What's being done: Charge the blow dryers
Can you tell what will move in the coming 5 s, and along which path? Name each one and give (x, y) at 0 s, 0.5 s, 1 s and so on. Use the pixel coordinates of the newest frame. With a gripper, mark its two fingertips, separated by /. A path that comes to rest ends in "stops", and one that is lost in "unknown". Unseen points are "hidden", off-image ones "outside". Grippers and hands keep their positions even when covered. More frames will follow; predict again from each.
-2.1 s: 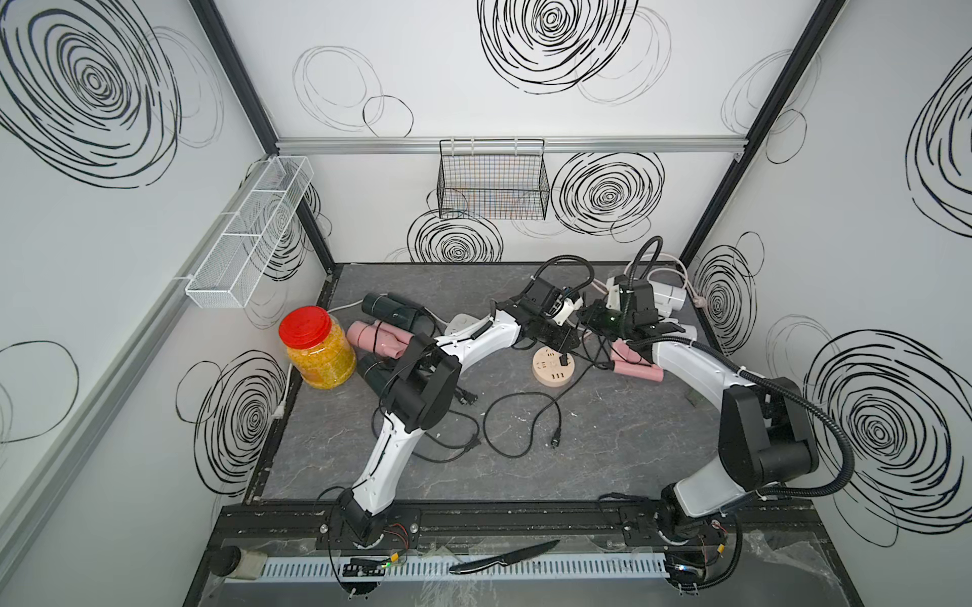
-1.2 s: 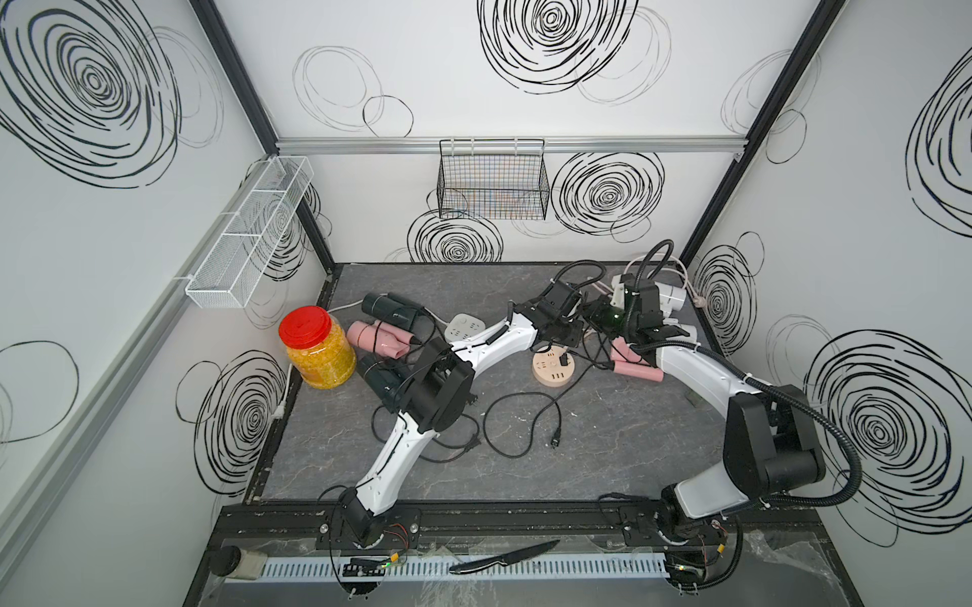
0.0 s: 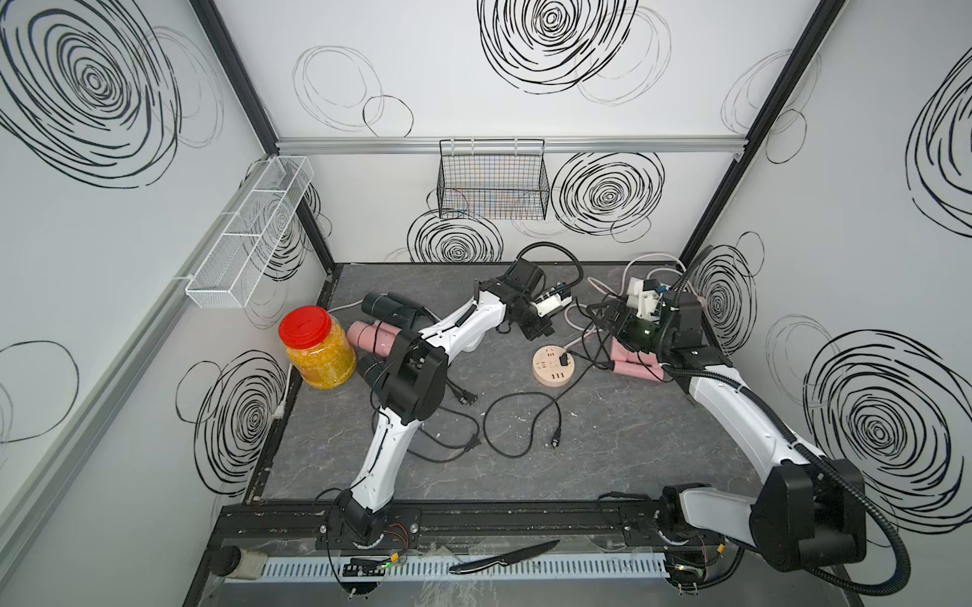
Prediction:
black plug of white dryer: (544, 332) (547, 343) (549, 347) stops
robot's left gripper: (548, 327)/(550, 331) (554, 340)/(555, 343) (551, 342)/(552, 346) (551, 344)/(552, 348) stops
robot's right gripper: (587, 309)/(605, 325) (584, 326)/(605, 337) (586, 328)/(608, 339) (587, 328)/(609, 339) (587, 327)/(609, 339) (587, 328)/(610, 340) (590, 330)/(614, 342) stops

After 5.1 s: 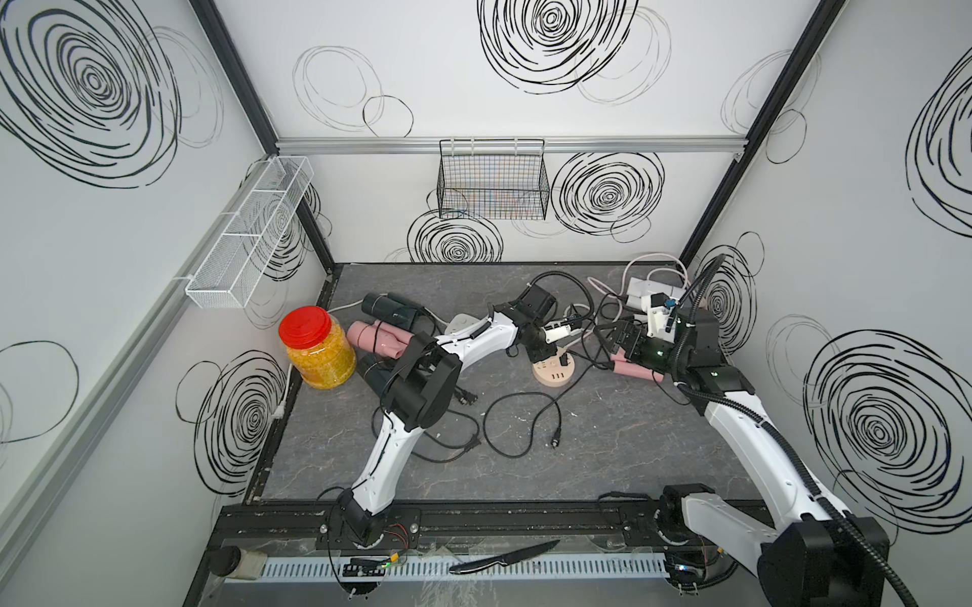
robot's left gripper: (550, 351)/(552, 355) (550, 352)/(552, 356) (551, 351)/(553, 354) (551, 353)/(553, 357) (552, 352)/(553, 355) (552, 350)/(554, 354) (547, 342)/(561, 365) (524, 340)/(550, 365) (506, 401)/(535, 421) (521, 414)/(549, 434) (522, 412)/(551, 430)
robot's right gripper: (595, 329)/(618, 341) (595, 330)/(619, 341) (597, 329)/(621, 341) (598, 330)/(621, 341) (599, 329)/(622, 341) (599, 329)/(623, 340) (599, 329)/(624, 340) (592, 342)/(618, 347) (573, 393)/(591, 396) (577, 392)/(588, 403) (572, 383)/(580, 391)

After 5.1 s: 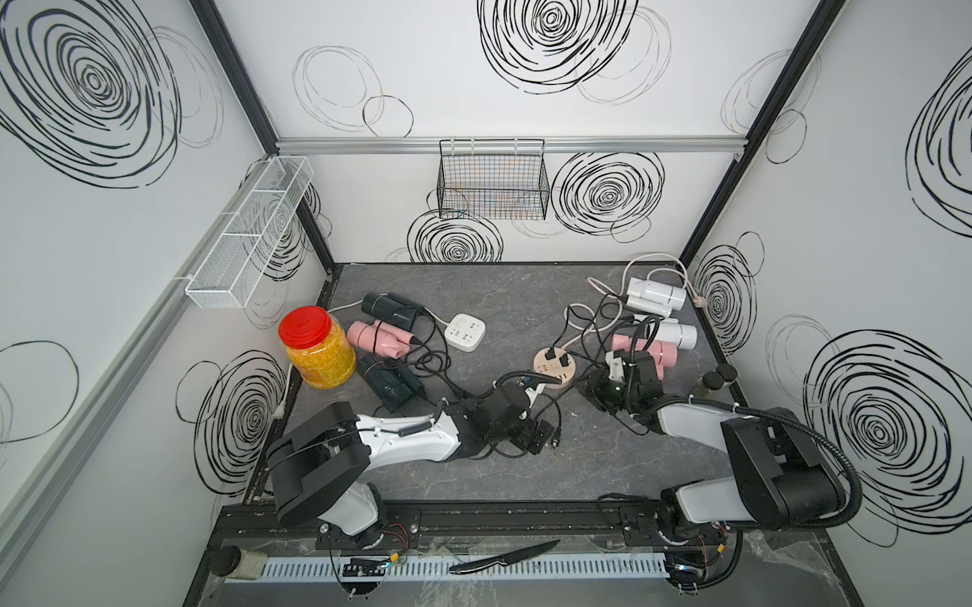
pink blow dryer: (642, 360) (642, 360) (641, 365) (640, 374) (636, 378) (632, 382) stops
black plug of pink dryer: (556, 437) (556, 437) (556, 437) (556, 440) (556, 441) (556, 442) (556, 443) (556, 443) (557, 439) (553, 406) (550, 375)
robot's left gripper: (523, 411)/(552, 429) (524, 411)/(554, 430) (528, 411)/(555, 427) (526, 408)/(552, 422) (521, 401)/(548, 413) (512, 395)/(546, 411) (486, 390)/(519, 400) (472, 393)/(503, 405) (477, 401)/(507, 413) (482, 400)/(509, 411) (508, 374)/(527, 374)
robot's right gripper: (572, 383)/(579, 390) (573, 383)/(574, 385) (586, 394)/(587, 395) (591, 421)/(594, 423) (584, 414)/(586, 415) (586, 427)/(593, 431) (582, 417)/(598, 422) (559, 426)/(573, 430) (554, 432)/(566, 435) (549, 415)/(553, 416) (546, 373)/(548, 373)

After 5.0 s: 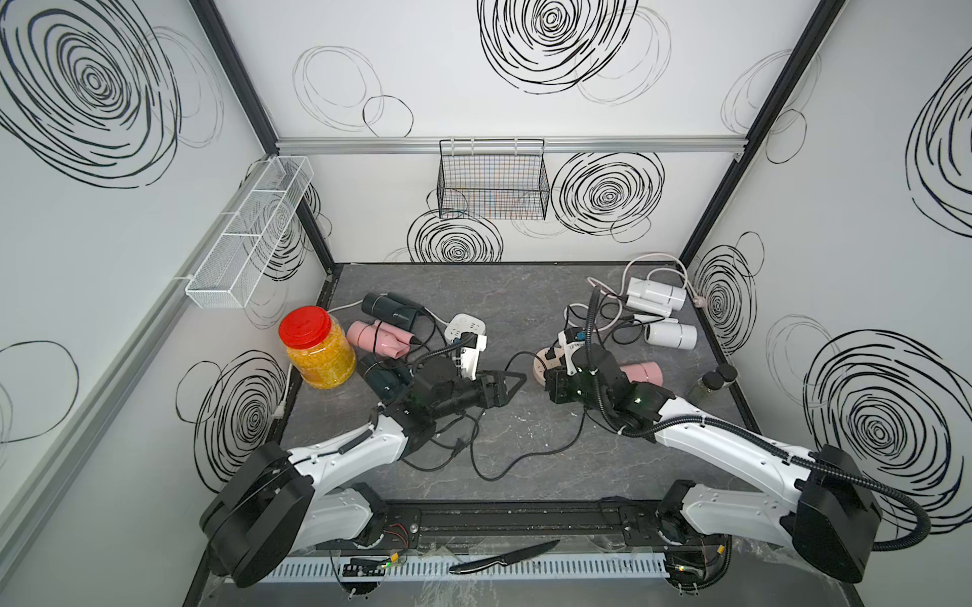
robot's left gripper: (505, 376)/(525, 377) (534, 375)/(545, 369) (540, 357)/(542, 355) (544, 360)/(546, 360) (545, 362)/(547, 362) (544, 363)/(547, 364) (546, 364)/(549, 365) (541, 358)/(555, 360) (511, 357)/(528, 358) (491, 360)/(518, 360) (493, 364)/(520, 363)

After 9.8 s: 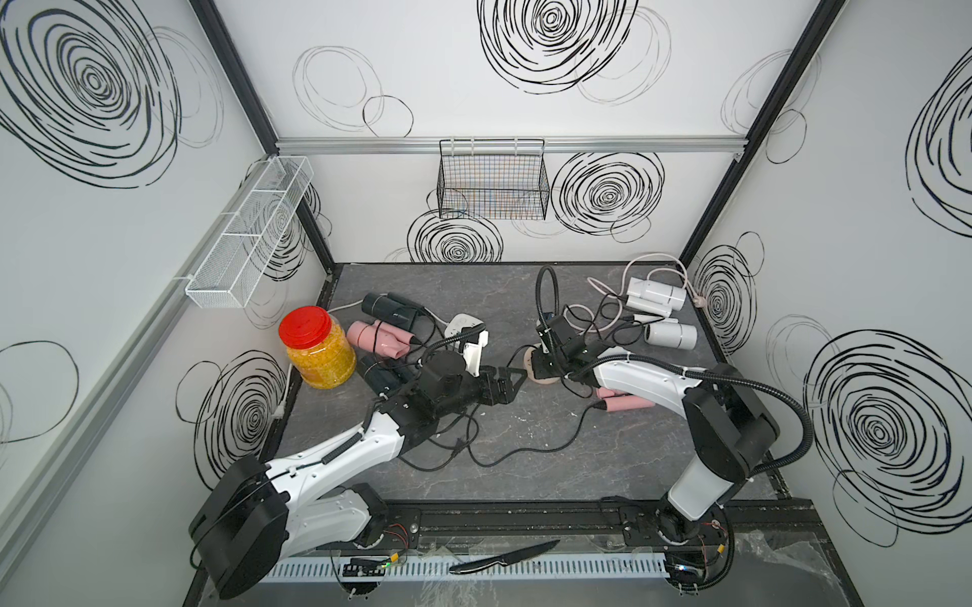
round peach power strip: (545, 364) (544, 364) (541, 357) (539, 355) (542, 352) (555, 346) (567, 339) (575, 332) stops
black plug of pink dryer: (536, 360) (532, 357) (527, 351) (523, 348) (528, 344) (540, 335) (553, 326) (562, 319) stops
robot's left gripper: (496, 370)/(525, 373) (495, 369)/(525, 372) (494, 370)/(523, 373) (492, 368)/(521, 370) (491, 370)/(520, 372) (489, 368)/(518, 370) (489, 369)/(518, 371) (488, 371)/(518, 373) (483, 369)/(512, 371) (430, 360)/(466, 358) (394, 386)/(424, 369)
robot's right gripper: (535, 362)/(546, 361) (534, 356)/(540, 355) (530, 351)/(534, 349) (530, 349)/(534, 349) (528, 350)/(532, 349) (527, 349)/(531, 348) (558, 334)/(562, 334) (569, 320)/(573, 320) (559, 330)/(576, 329) (533, 355)/(549, 351) (480, 379)/(487, 375)

